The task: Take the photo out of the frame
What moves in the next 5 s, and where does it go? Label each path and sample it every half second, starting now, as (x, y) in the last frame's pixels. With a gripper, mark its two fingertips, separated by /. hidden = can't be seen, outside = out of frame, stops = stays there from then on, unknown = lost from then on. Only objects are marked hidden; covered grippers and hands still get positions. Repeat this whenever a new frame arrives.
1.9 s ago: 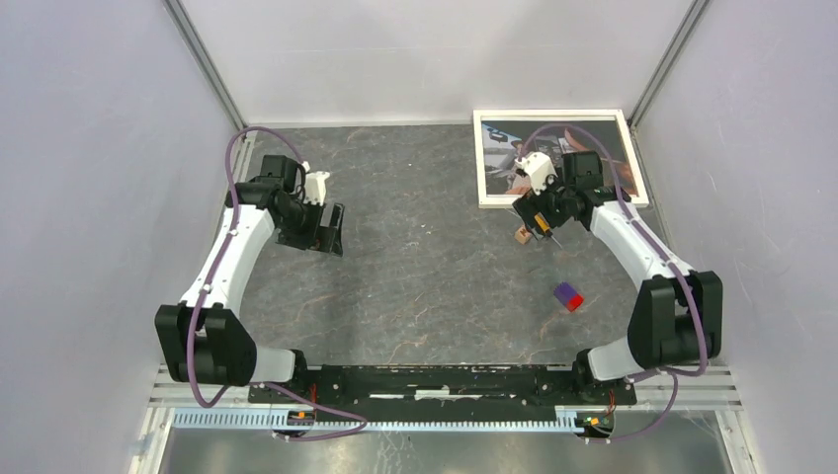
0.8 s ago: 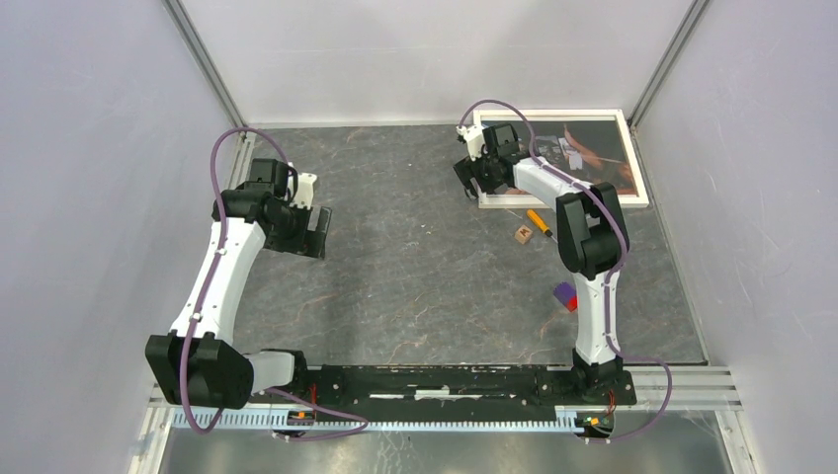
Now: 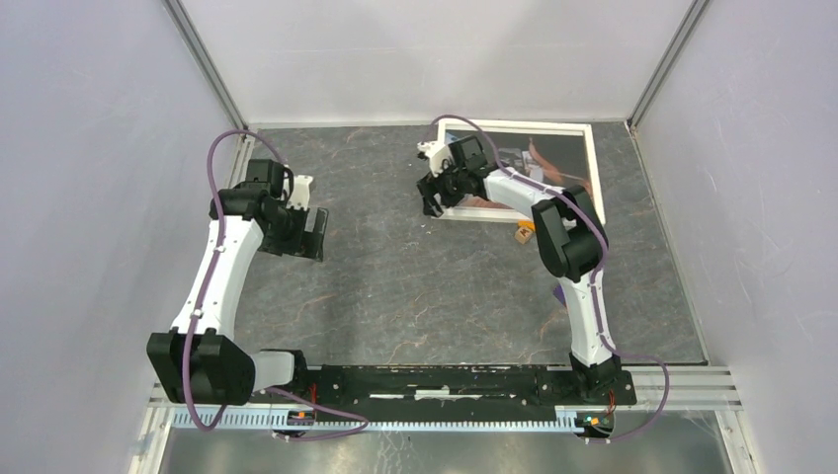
white picture frame with photo: (517, 170) (491, 180) (465, 190) (449, 196) (449, 196) (449, 196) (449, 196) (432, 203) (409, 210) stops
orange-handled screwdriver: (538, 230) (538, 238) (538, 246) (538, 251) hidden (550, 253) hidden (570, 249) stops
small wooden letter cube: (522, 236) (522, 245) (522, 255) (523, 261) (523, 262) (530, 263) (546, 262) stops
robot's left gripper: (284, 253)/(321, 258) (262, 258)/(298, 249) (285, 232)/(317, 225) (351, 204)/(382, 205) (351, 212)/(381, 215) (345, 214)/(376, 218) (341, 215)/(373, 219) (321, 218)/(352, 222) (302, 202)/(331, 213) (388, 243)/(393, 273) (406, 262)/(405, 280)
robot's right gripper: (425, 212)/(441, 196) (376, 242)/(387, 222) (385, 224)/(397, 203) (471, 242)/(482, 226) (484, 264)/(490, 254) (506, 260)/(511, 251) (532, 259)/(538, 249) (528, 260)/(537, 244) (511, 237)/(528, 217) (528, 201)/(558, 187) (539, 192)/(573, 183)

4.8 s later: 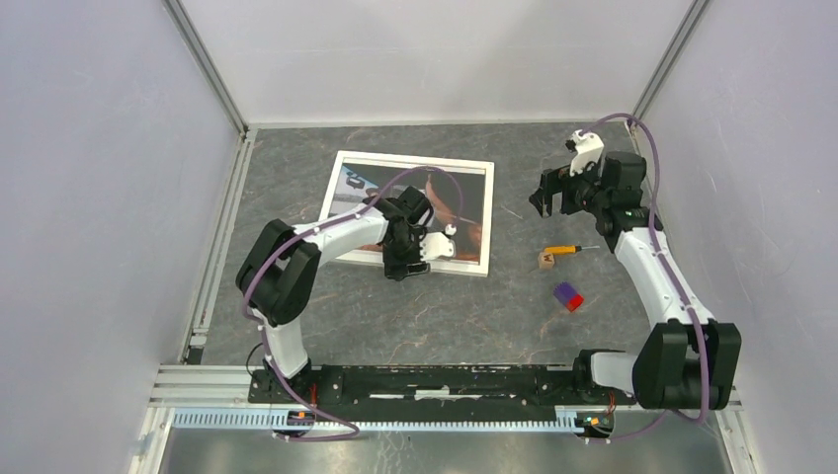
white picture frame with photo: (407, 211) (415, 224) (419, 232) (420, 237) (419, 240) (417, 241) (416, 237) (415, 230) (424, 208) (437, 151) (458, 117)
robot's left gripper: (400, 258)/(401, 280) (416, 278)/(414, 286) (417, 288)/(417, 290) (419, 290)/(419, 292) (416, 296)/(416, 297) (415, 295)/(415, 297) (417, 293)/(417, 295) (413, 241)/(423, 273) (326, 180)/(360, 199) (273, 181)/(312, 184) (253, 184)/(294, 183)
robot's right gripper: (531, 196)/(563, 185) (531, 210)/(561, 201) (515, 238)/(539, 235) (505, 248)/(524, 252) (488, 258)/(502, 270) (479, 259)/(487, 271) (472, 257)/(476, 268) (472, 249)/(473, 252) (482, 218)/(484, 220) (494, 172)/(498, 171) (516, 136)/(521, 131)

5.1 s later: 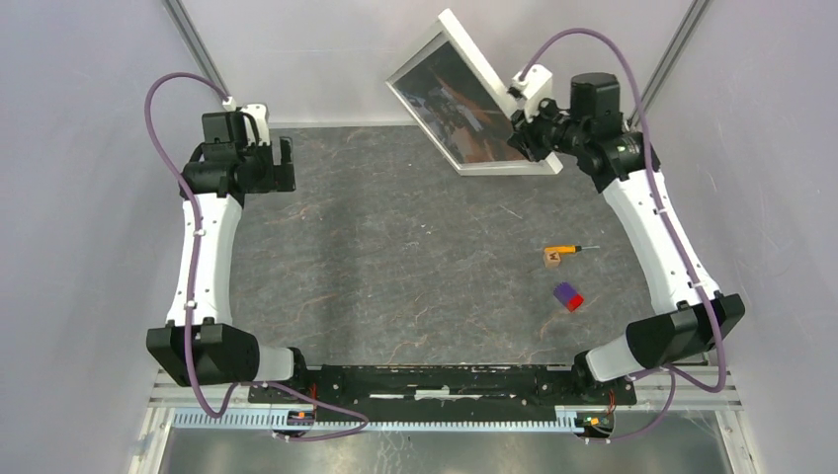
white picture frame with photo: (465, 110) (413, 165) (413, 194) (413, 224) (412, 243) stops
orange-handled screwdriver: (570, 249) (570, 249) (570, 249) (570, 249) (570, 249) (570, 249) (570, 249) (570, 249) (570, 249) (572, 249) (559, 195)
robot's left gripper: (249, 181)/(290, 180) (234, 168)/(278, 166) (232, 167)/(275, 164) (243, 181)/(284, 179) (253, 196)/(293, 194) (267, 207)/(304, 208) (298, 232)/(329, 241) (318, 233)/(344, 248) (316, 230)/(343, 246) (314, 227)/(342, 244) (309, 182)/(343, 196)
robot's right gripper: (508, 138)/(514, 132) (471, 184)/(473, 175) (461, 251)/(460, 244) (456, 284)/(454, 261) (448, 317)/(441, 281) (432, 319)/(426, 281) (512, 258)/(520, 224) (583, 256)/(583, 227) (574, 253)/(570, 231) (575, 253)/(574, 249) (583, 187)/(583, 187)

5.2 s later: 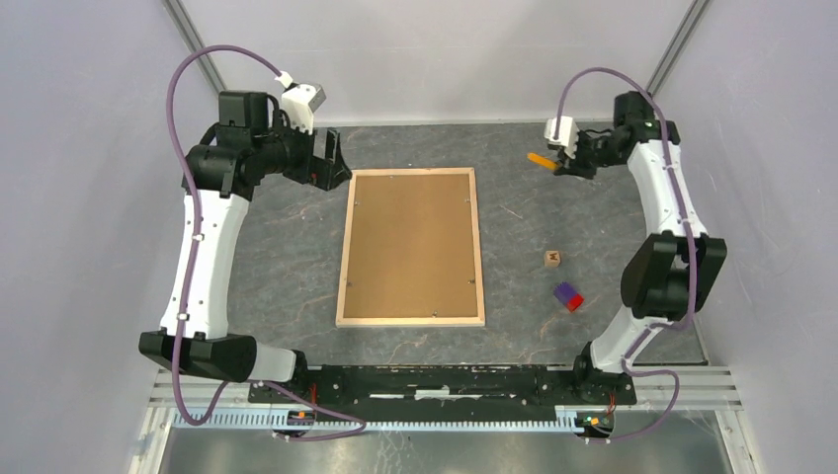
orange-handled screwdriver: (553, 166) (440, 190) (406, 224) (396, 234) (379, 237) (347, 252) (335, 271) stops
robot's left gripper: (317, 161)/(351, 174) (349, 190)/(374, 196) (383, 219)/(394, 221) (389, 236)/(394, 236) (387, 239)/(390, 239) (343, 256)/(348, 258) (328, 272)/(332, 276) (334, 277)/(337, 281) (338, 277)/(341, 281) stops
robot's right gripper: (554, 167)/(554, 167) (445, 190)/(445, 190) (404, 227)/(404, 227) (395, 234)/(395, 234) (394, 249)/(394, 231) (443, 287)/(444, 262) (450, 308)/(449, 283) (460, 266)/(469, 248) (472, 251)/(484, 242) stops

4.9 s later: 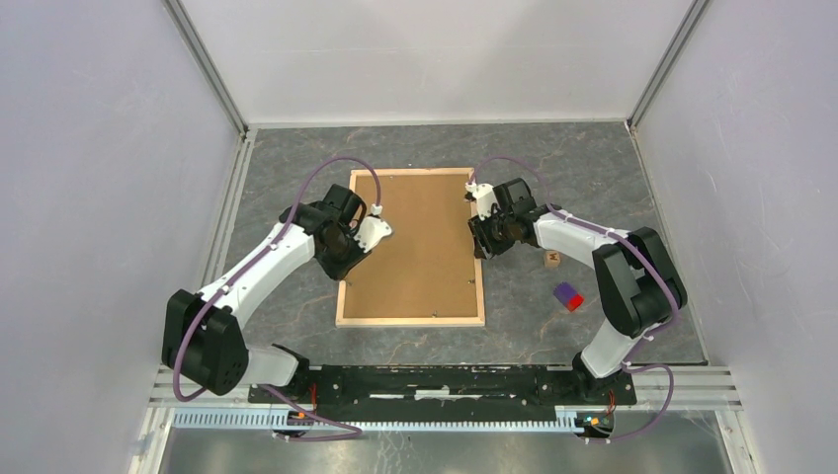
orange-handled screwdriver: (340, 272) (342, 273) (342, 272) (344, 266) (344, 268) (345, 268) (348, 268) (351, 269) (353, 268) (351, 261) (342, 252)
robot's left gripper: (340, 273)/(343, 277) (340, 278)/(342, 282) (340, 274)/(342, 279) (345, 265)/(348, 270) (341, 269)/(344, 273) (338, 270)/(343, 272) (342, 270)/(347, 273) (344, 271)/(350, 273) (354, 273)/(359, 275) (348, 258)/(353, 259) (339, 254)/(345, 254)

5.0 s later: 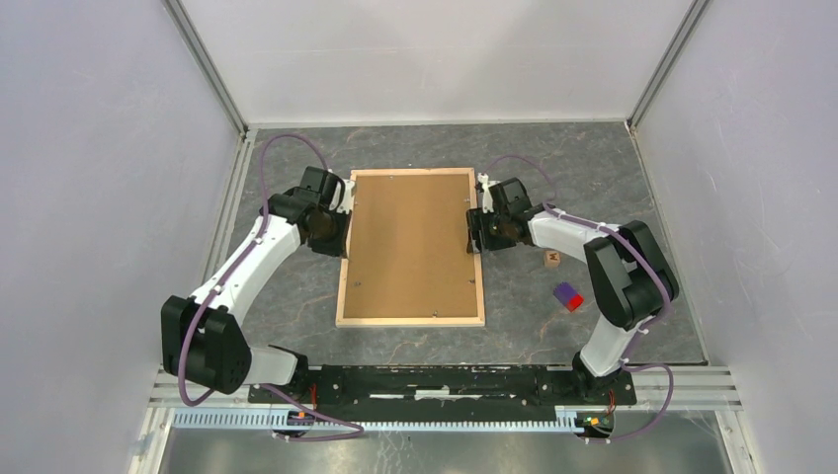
orange-handled screwdriver: (342, 251) (334, 244) (330, 230) (326, 216) (331, 223) (331, 224) (330, 223) (332, 221) (335, 218) (341, 213) (346, 210)
robot's left gripper: (339, 253)/(344, 254) (329, 246)/(334, 247) (322, 235)/(328, 236) (325, 216)/(330, 218) (329, 225)/(334, 227) (328, 226)/(332, 228) (326, 224)/(331, 226) (328, 221)/(333, 223) (334, 213)/(339, 215) (338, 208)/(343, 209) (350, 194)/(355, 195)
robot's right gripper: (468, 250)/(488, 246) (475, 244)/(481, 241) (474, 220)/(478, 216) (467, 220)/(470, 216) stops

